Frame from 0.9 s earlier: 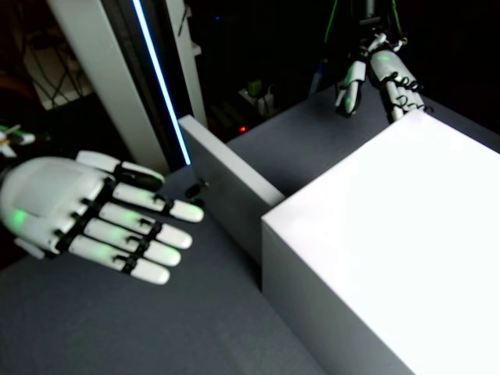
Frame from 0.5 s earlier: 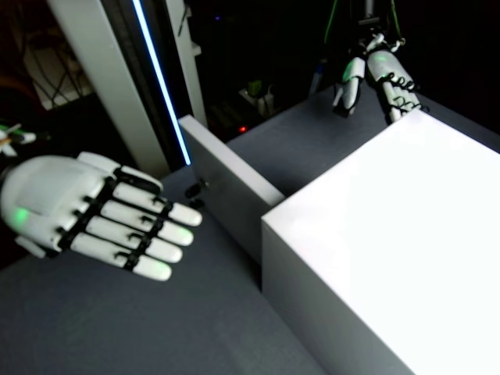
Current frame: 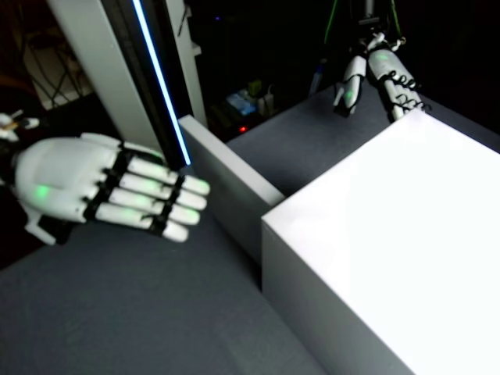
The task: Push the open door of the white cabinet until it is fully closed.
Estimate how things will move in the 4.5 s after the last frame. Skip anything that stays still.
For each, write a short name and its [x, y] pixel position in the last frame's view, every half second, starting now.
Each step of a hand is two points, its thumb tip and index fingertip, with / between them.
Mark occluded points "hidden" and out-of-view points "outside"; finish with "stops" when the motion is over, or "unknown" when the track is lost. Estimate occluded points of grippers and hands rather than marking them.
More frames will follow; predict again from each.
white cabinet door: [230, 190] [234, 187] [266, 174] [287, 169] [303, 167] hidden hidden hidden hidden hidden
left robot hand: [163, 161]/[207, 188] [172, 152]/[219, 178] [195, 146]/[246, 164] [216, 144]/[268, 157] [236, 144]/[288, 152] [249, 142]/[303, 149] [259, 140]/[315, 147] [252, 123]/[311, 131] [209, 132]/[274, 142] [187, 145]/[233, 167]
right robot hand: [347, 112]/[400, 123] [346, 113]/[399, 124] [347, 114]/[400, 124] [348, 114]/[401, 123] [349, 113]/[403, 122] [350, 112]/[405, 121] [350, 112]/[406, 121] [351, 111]/[408, 119] [354, 108]/[413, 112] [356, 105]/[420, 104]

